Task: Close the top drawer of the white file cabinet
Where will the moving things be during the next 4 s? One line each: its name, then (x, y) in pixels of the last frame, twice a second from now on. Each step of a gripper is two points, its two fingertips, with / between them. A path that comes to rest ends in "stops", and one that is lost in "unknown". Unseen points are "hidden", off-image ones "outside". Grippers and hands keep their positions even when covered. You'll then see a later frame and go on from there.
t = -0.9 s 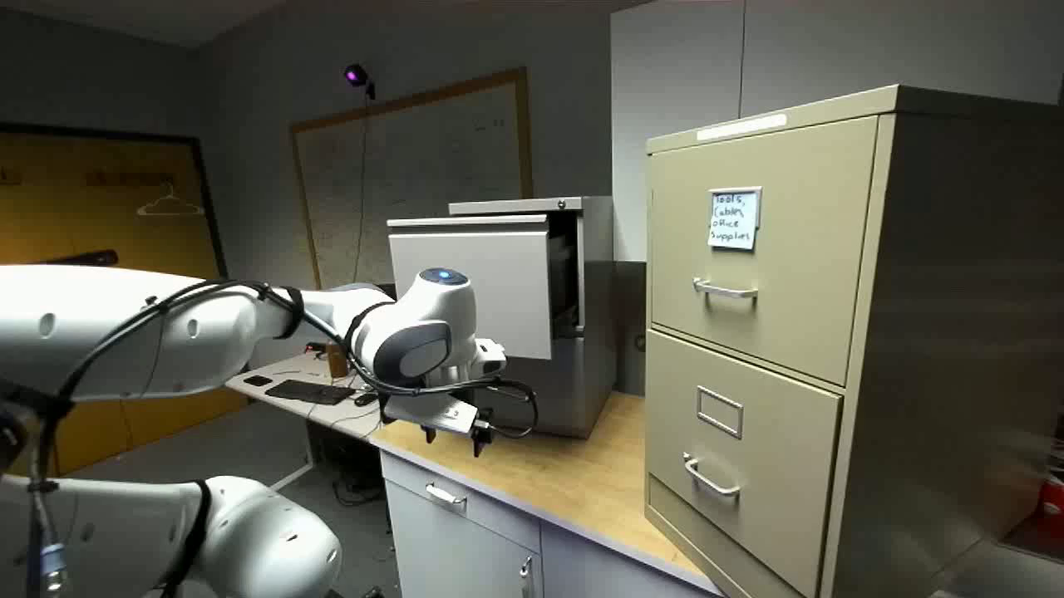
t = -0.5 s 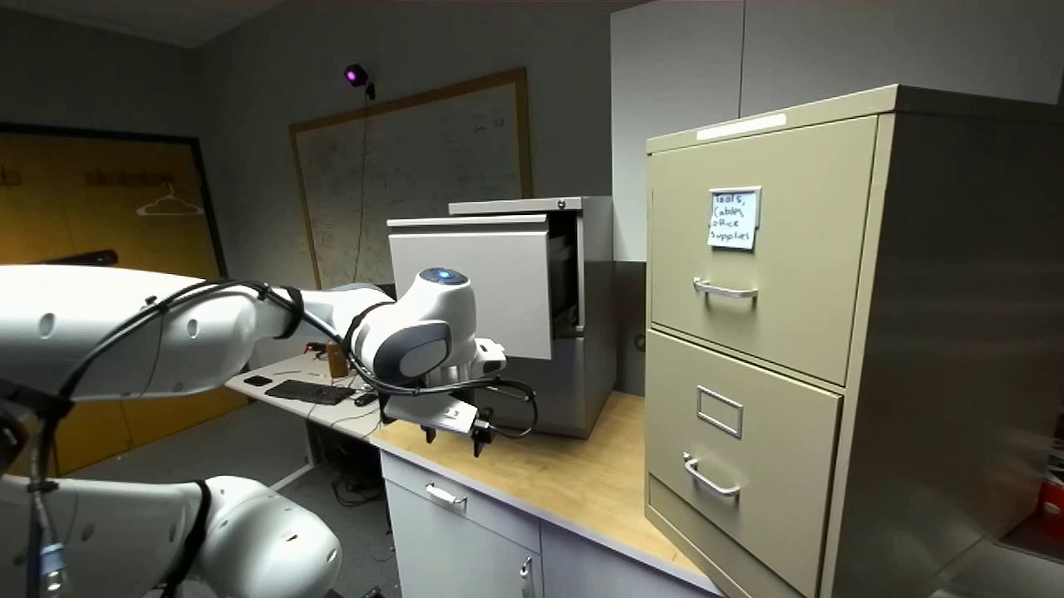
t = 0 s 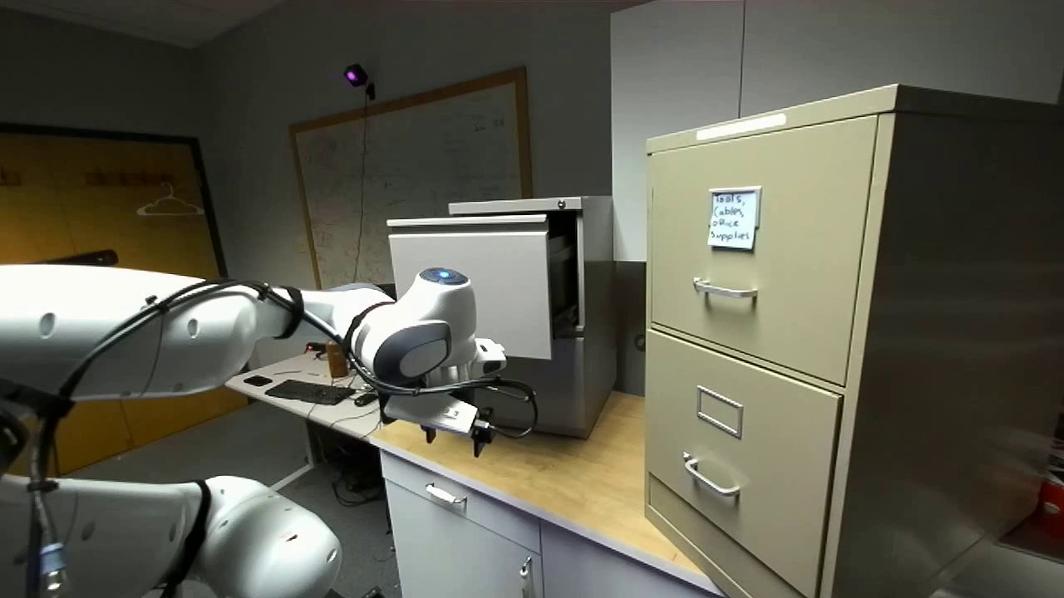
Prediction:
white file cabinet drawer: (481, 286) (481, 286) (481, 286) (481, 286) (481, 286) (485, 283) (496, 278) (506, 274) (515, 270)
gripper: (477, 453)/(434, 441) (480, 430)/(437, 423) (475, 362)/(434, 365) (465, 305)/(444, 308) (453, 281)/(453, 281) (450, 276)/(449, 276) (461, 270)/(460, 270) (473, 262)/(473, 262) (478, 262)/(477, 262)

